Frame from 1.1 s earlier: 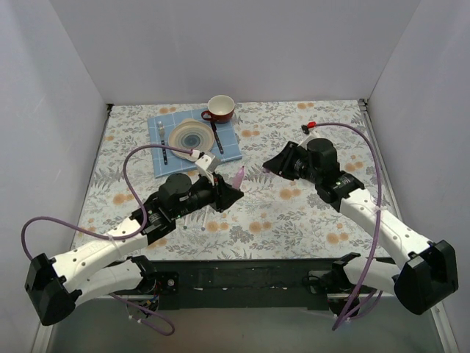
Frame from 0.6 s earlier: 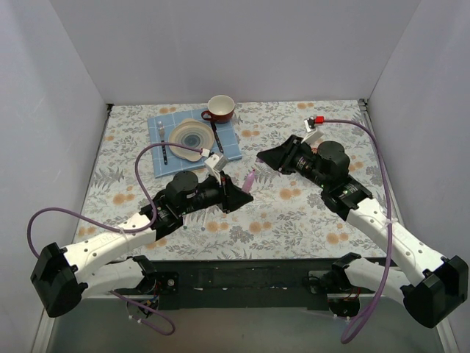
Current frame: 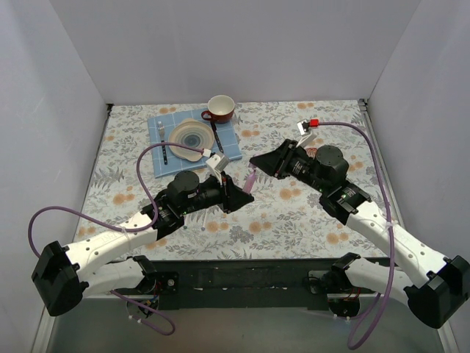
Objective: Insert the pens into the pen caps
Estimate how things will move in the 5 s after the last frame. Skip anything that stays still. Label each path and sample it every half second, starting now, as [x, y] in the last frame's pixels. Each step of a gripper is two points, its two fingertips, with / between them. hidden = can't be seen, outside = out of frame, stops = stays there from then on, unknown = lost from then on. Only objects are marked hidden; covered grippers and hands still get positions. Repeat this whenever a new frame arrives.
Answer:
pink highlighter pen: [249, 184] [250, 190] [247, 187] [246, 187] [245, 195] [249, 196] [252, 197] [249, 192] [242, 181] [236, 195] [233, 215]
pink pen cap: [252, 165] [253, 173] [256, 168] [252, 174] [251, 182] [254, 184] [258, 183] [252, 178] [241, 167] [236, 181] hidden
robot's left gripper: [251, 195]/[254, 197] [251, 200]/[253, 202] [249, 197]/[251, 199] [248, 197]/[251, 199] [246, 204]/[249, 206] [249, 205]/[251, 207] [252, 206]/[255, 208] [252, 199]/[255, 202] [251, 194]/[254, 196] [238, 203]/[242, 204] [231, 225]/[235, 225]
robot's right gripper: [251, 158]/[255, 158] [252, 167]/[255, 167] [255, 164]/[259, 163] [251, 168]/[255, 167] [248, 180]/[251, 179] [250, 183]/[254, 183] [253, 185]/[257, 185] [245, 186]/[248, 185] [245, 192]/[253, 190] [267, 202]/[282, 200] [267, 205]/[284, 204]

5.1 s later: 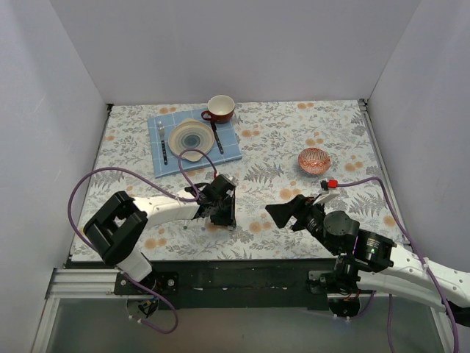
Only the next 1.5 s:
robot's left gripper: [230, 225]/[235, 225] [225, 220]/[236, 220] [224, 172]/[246, 182] [219, 172]/[240, 186]
robot's right gripper: [267, 206]/[284, 204] [261, 209]/[279, 207] [264, 203]/[287, 201] [275, 191]/[299, 189]

